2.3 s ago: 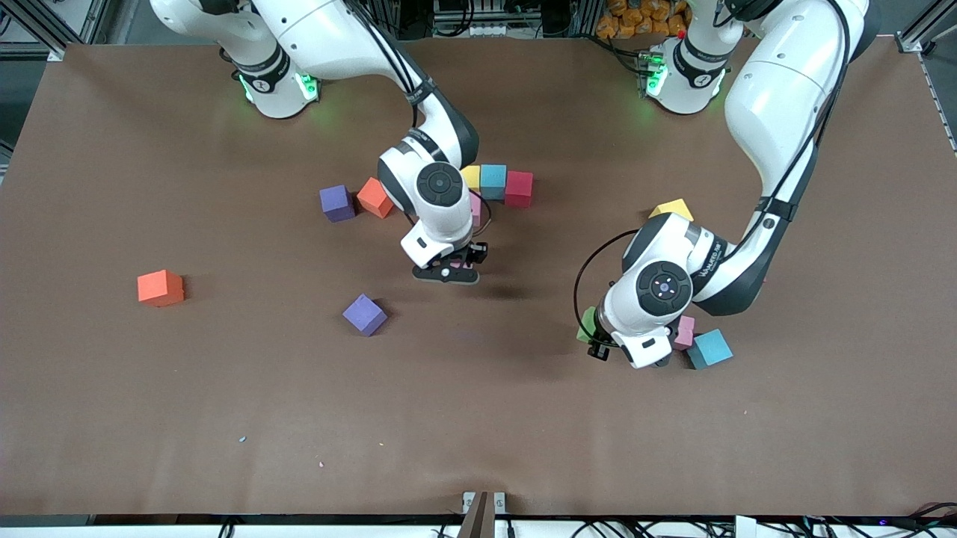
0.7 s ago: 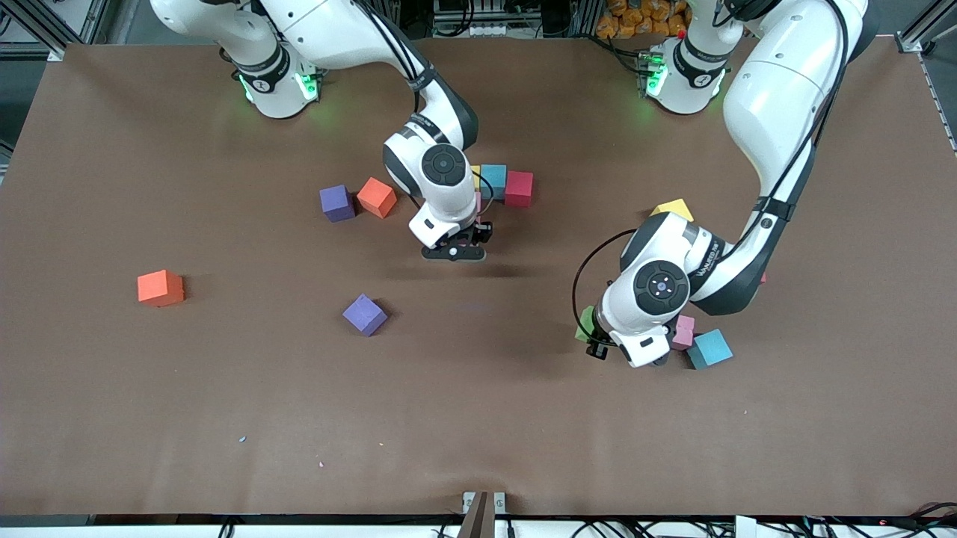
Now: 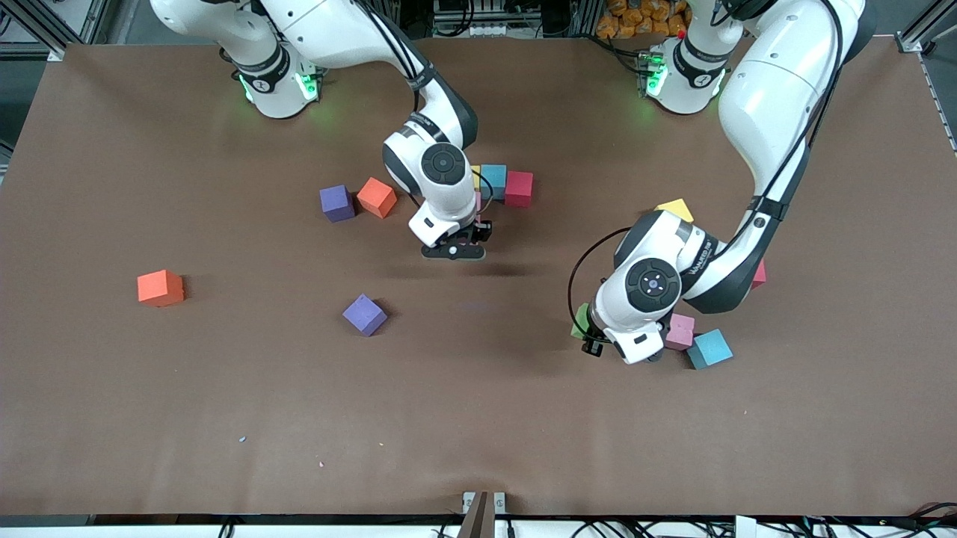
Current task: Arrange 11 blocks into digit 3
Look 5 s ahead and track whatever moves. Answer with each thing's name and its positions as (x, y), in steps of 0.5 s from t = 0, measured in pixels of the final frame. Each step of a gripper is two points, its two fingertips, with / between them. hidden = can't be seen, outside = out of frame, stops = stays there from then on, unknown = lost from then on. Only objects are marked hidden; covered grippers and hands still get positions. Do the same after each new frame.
green block: (589, 323) (589, 323) (586, 316) (553, 281) (519, 258) (507, 251) (500, 248) (494, 244) stops
robot's left gripper: (588, 339)/(595, 314) (588, 338)/(595, 312) (587, 333)/(592, 307) (557, 294)/(561, 268) (517, 267)/(519, 243) (502, 261)/(502, 237) (497, 257)/(498, 235) (495, 256)/(495, 234) (493, 256)/(494, 234) (492, 257)/(492, 235) (490, 261)/(492, 226)
robot's right gripper: (450, 243)/(473, 243) (444, 244)/(478, 244) (434, 256)/(474, 256) (377, 287)/(420, 279) (331, 329)/(369, 304) (335, 336)/(368, 311) (339, 337)/(371, 312) (334, 339)/(366, 310) (343, 332)/(375, 305) (345, 332)/(376, 304) (351, 330)/(372, 311)

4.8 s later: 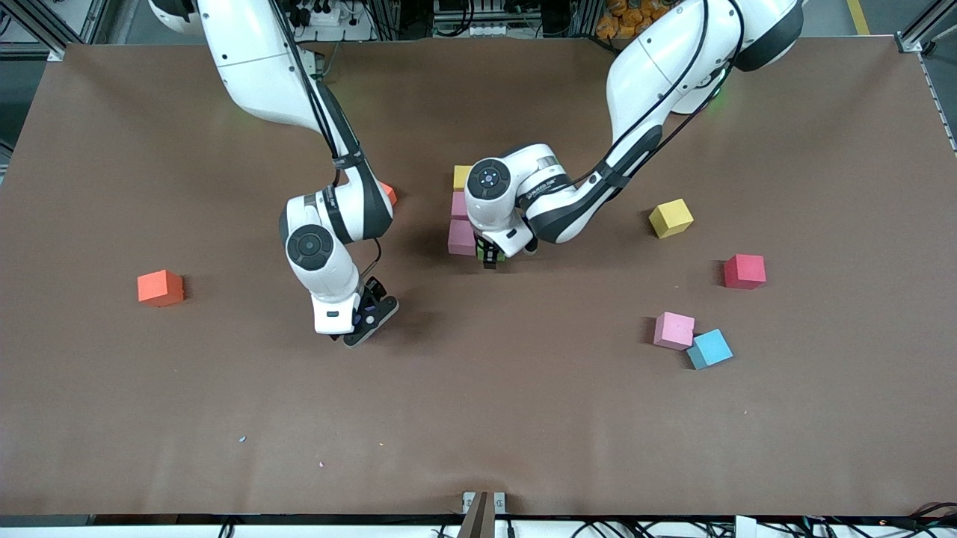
purple block: hidden hidden (388, 312) (416, 296) (437, 279) (444, 274) (451, 268) (456, 265) hidden hidden hidden
robot's left gripper: (491, 259)/(493, 231) (492, 261)/(494, 225) (491, 254)/(494, 217) (524, 283)/(528, 244) (630, 339)/(632, 297) (680, 352)/(684, 311) (675, 355)/(680, 316) (680, 349)/(686, 311) (675, 344)/(682, 306) stops
robot's right gripper: (347, 333)/(375, 307) (357, 329)/(376, 313) (376, 319)/(398, 309) (404, 296)/(427, 293) (429, 277)/(453, 278) (442, 266)/(465, 269) (444, 264)/(467, 267) stops

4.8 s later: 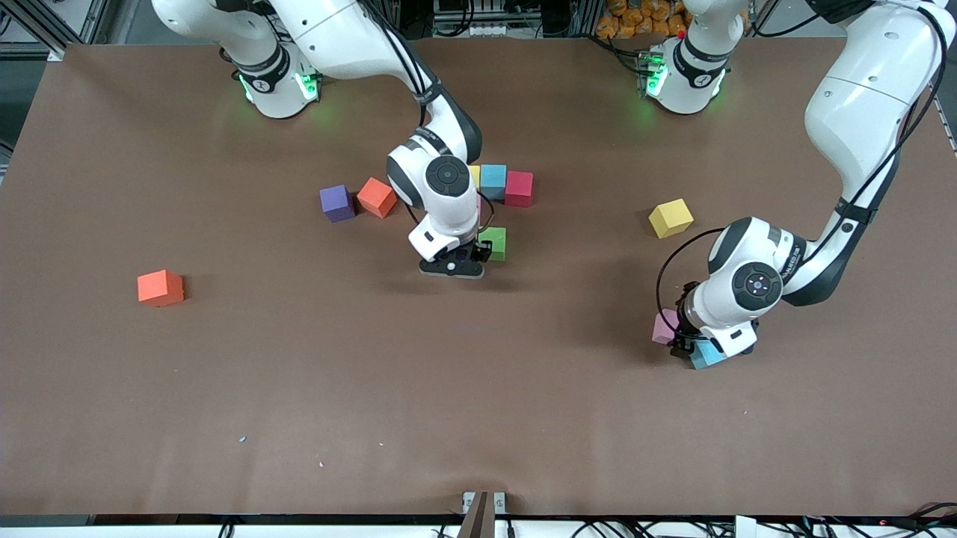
pink block: (670, 327) (670, 327) (670, 327) (670, 327) (665, 325) (660, 323) (618, 302) (567, 273) (543, 258) (529, 250) (523, 248)
robot's left gripper: (673, 344)/(680, 306) (672, 344)/(679, 306) (672, 344)/(679, 306) (672, 344)/(679, 306) (671, 342)/(675, 309) (664, 337)/(666, 314) (620, 315)/(622, 291) (564, 284)/(566, 261) (539, 266)/(540, 244) (528, 259)/(529, 237) (521, 259)/(523, 238)
robot's right gripper: (449, 262)/(472, 264) (450, 263)/(473, 264) (450, 260)/(473, 262) (450, 259)/(473, 260) (449, 258)/(473, 260) (443, 258)/(481, 261) (427, 250)/(468, 250) (401, 238)/(440, 227) (378, 217)/(408, 192) (368, 205)/(392, 177) (365, 204)/(387, 176)

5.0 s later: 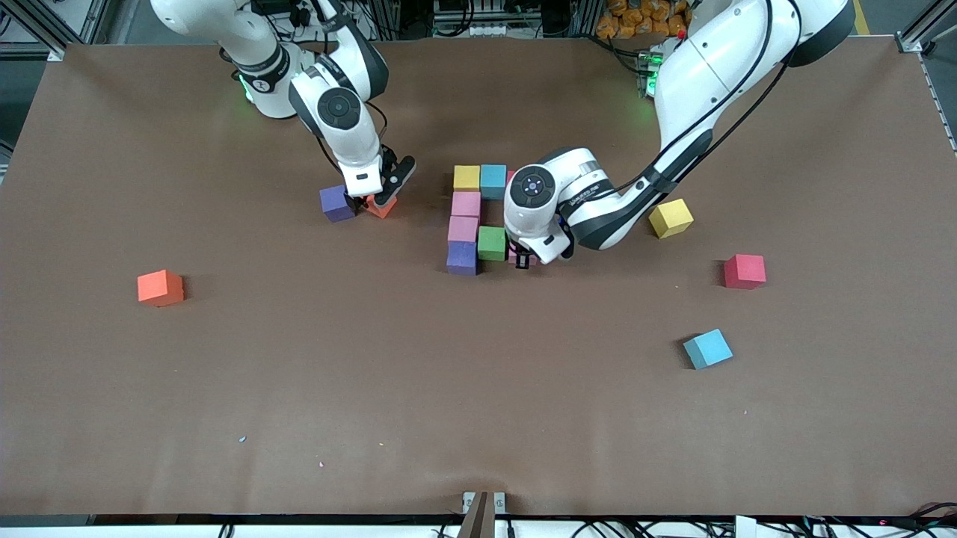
orange block: (377, 197) (378, 199) (376, 208) (377, 230) (395, 270) (413, 299) (429, 309) (442, 307) (452, 300) (456, 294) (457, 291)
robot's left gripper: (521, 259)/(523, 238) (521, 261)/(522, 240) (519, 260)/(520, 239) (518, 261)/(519, 240) (517, 270)/(519, 234) (520, 262)/(524, 224) (580, 298)/(586, 257) (654, 323)/(664, 278) (718, 326)/(734, 280) (770, 287)/(801, 246) (770, 263)/(813, 227)
robot's right gripper: (365, 204)/(387, 176) (366, 209)/(387, 181) (368, 210)/(382, 193) (362, 232)/(381, 220) (383, 266)/(405, 261) (404, 291)/(427, 290) (418, 308)/(441, 310) (430, 303)/(452, 306) (443, 293)/(465, 296) (446, 284)/(467, 288) (445, 281)/(467, 285)

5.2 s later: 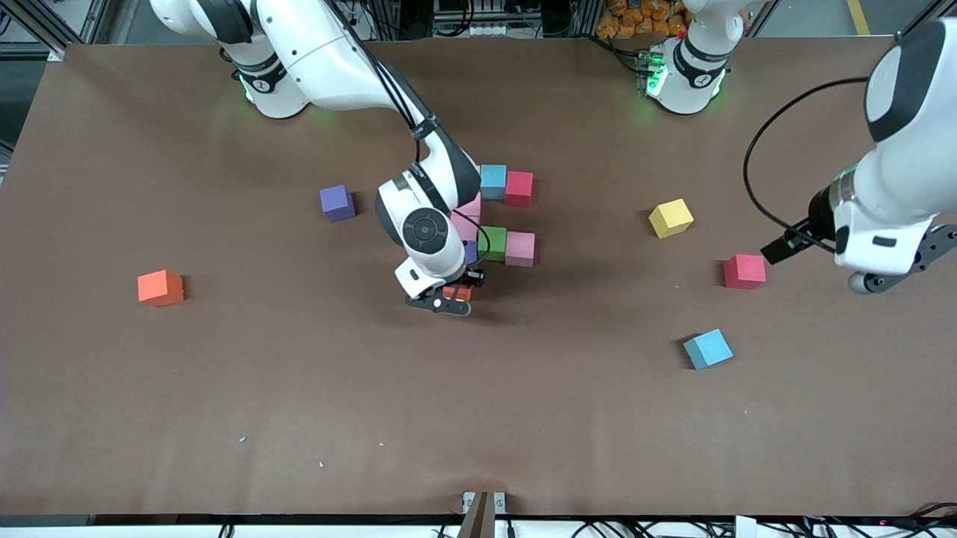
robot's left gripper: (770, 254)/(817, 222) (771, 213)/(830, 193) (780, 187)/(845, 180) (776, 191)/(840, 191) (776, 186)/(841, 186) (784, 188)/(848, 187) stops
robot's right gripper: (446, 281)/(468, 284) (450, 279)/(472, 283) (451, 279)/(472, 282) (451, 278)/(473, 281) (451, 278)/(473, 281) (451, 278)/(474, 280) (449, 280)/(485, 283) (426, 272)/(468, 271) (370, 245)/(415, 236) (342, 222)/(382, 209) (310, 211)/(350, 201)

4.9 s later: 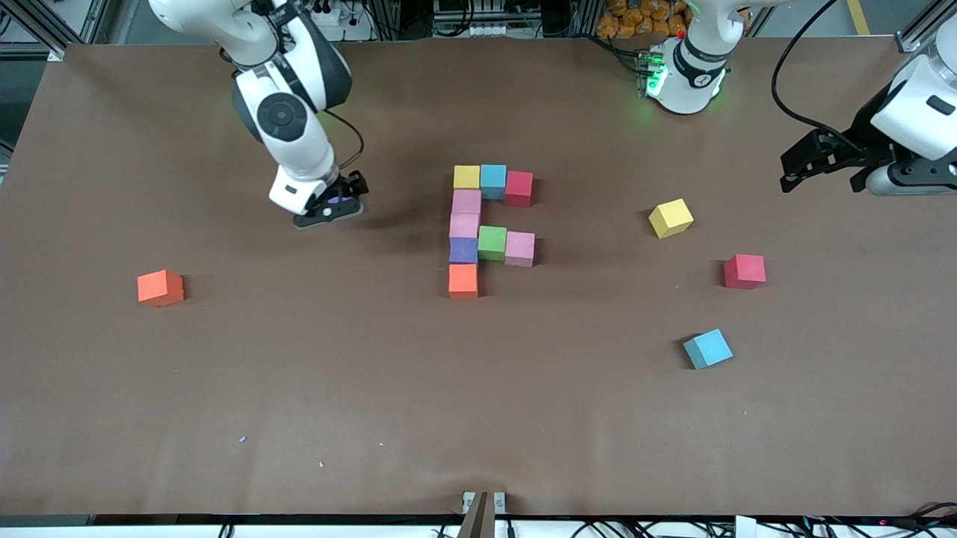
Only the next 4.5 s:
robot's left gripper: (784, 189)/(848, 187) (776, 199)/(837, 196) (741, 264)/(793, 260) (717, 332)/(761, 326) (721, 366)/(762, 355) (724, 370)/(765, 359) (726, 372)/(767, 360) (718, 372)/(756, 356) (710, 373)/(747, 356) (696, 372)/(732, 356)
robot's right gripper: (316, 211)/(356, 200) (301, 207)/(339, 198) (305, 208)/(342, 200) (306, 210)/(343, 201) (309, 212)/(345, 203) (309, 213)/(345, 204) (308, 213)/(345, 204) (302, 212)/(341, 203) (244, 219)/(290, 215) (158, 216)/(211, 211)

